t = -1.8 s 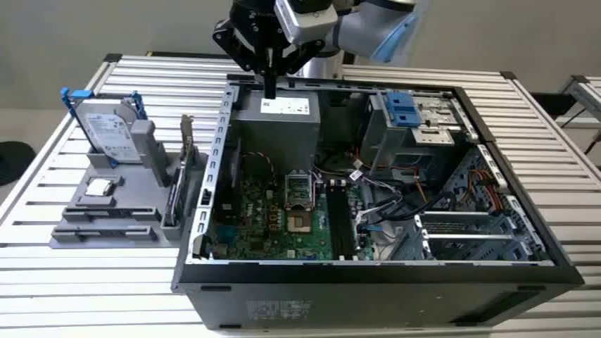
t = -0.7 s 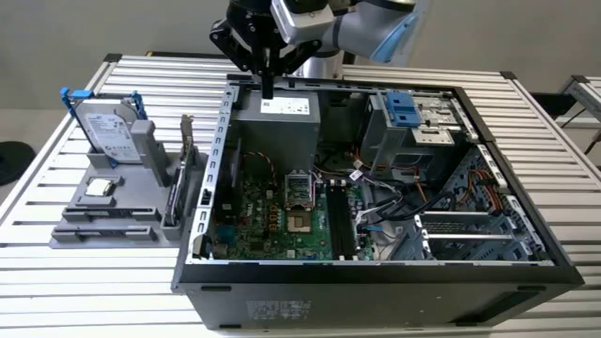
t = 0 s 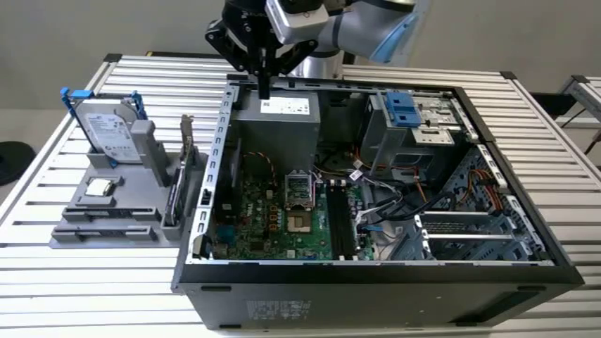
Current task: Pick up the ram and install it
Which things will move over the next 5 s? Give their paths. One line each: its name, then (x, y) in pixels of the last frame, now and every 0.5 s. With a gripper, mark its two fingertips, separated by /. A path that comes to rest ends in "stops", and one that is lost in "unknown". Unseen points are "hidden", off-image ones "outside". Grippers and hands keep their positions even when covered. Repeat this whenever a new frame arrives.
gripper: (265, 95)/(265, 95) (262, 95)/(262, 95) (259, 96)/(259, 96) (256, 96)/(256, 96) (253, 96)/(253, 96) (250, 96)/(250, 96) (248, 97)/(248, 97) (246, 97)/(246, 97) (243, 98)/(243, 98) (240, 98)/(240, 98) (237, 99)/(237, 99)

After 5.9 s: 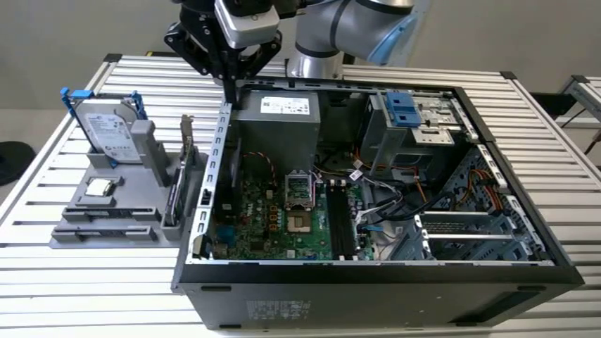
gripper: (232, 99)/(232, 99) (228, 99)/(228, 99) (224, 100)/(224, 100) (220, 100)/(220, 100) (215, 101)/(215, 101) (211, 101)/(211, 101) (206, 102)/(206, 102) (201, 102)/(201, 102) (196, 102)/(196, 102) (192, 102)/(192, 102) (187, 102)/(187, 102)

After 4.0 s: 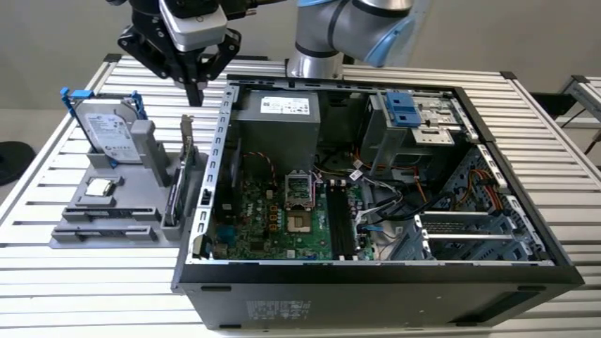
gripper: (196, 102)/(196, 102) (192, 102)/(192, 102) (187, 102)/(187, 102) (182, 102)/(182, 102) (177, 102)/(177, 102) (172, 102)/(172, 102) (166, 103)/(166, 103) (159, 103)/(159, 103) (152, 103)/(152, 103) (146, 103)/(146, 103) (139, 103)/(139, 103)

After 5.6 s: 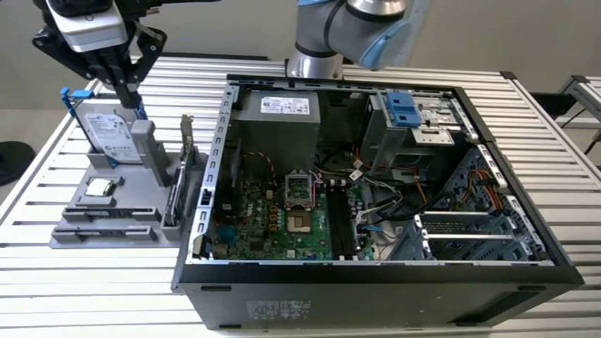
gripper: (131, 104)/(131, 104) (123, 104)/(123, 104) (116, 105)/(116, 105) (108, 105)/(108, 105) (101, 106)/(101, 106) (93, 106)/(93, 106) (86, 107)/(86, 107) (79, 107)/(79, 107) (72, 107)/(72, 107) (66, 108)/(66, 108) (62, 108)/(62, 108)

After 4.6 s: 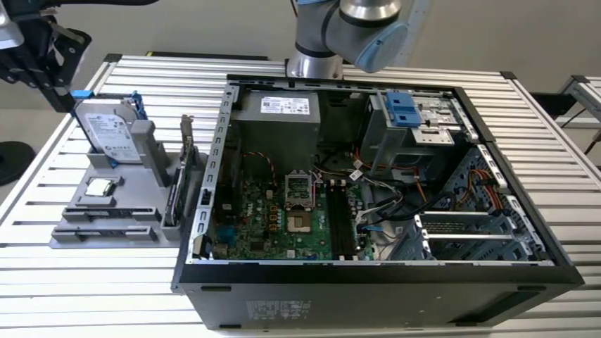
gripper: (65, 108)/(65, 108) (61, 108)/(61, 108) (61, 108)/(61, 108) (60, 109)/(60, 109) (60, 110)/(60, 110) (59, 111)/(59, 111) (57, 113)/(57, 113) (55, 116)/(55, 116) (53, 119)/(53, 119) (51, 121)/(51, 121) (49, 124)/(49, 124)

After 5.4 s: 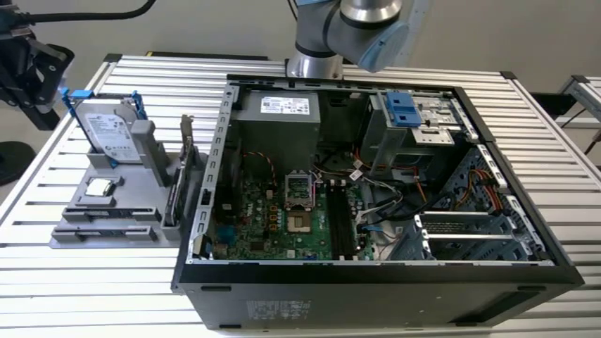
gripper: (48, 126)/(48, 126) (46, 129)/(46, 129) (44, 131)/(44, 131) (42, 134)/(42, 134) (40, 136)/(40, 136) (40, 137)/(40, 137) (40, 137)/(40, 137) (40, 137)/(40, 137) (75, 129)/outside stops

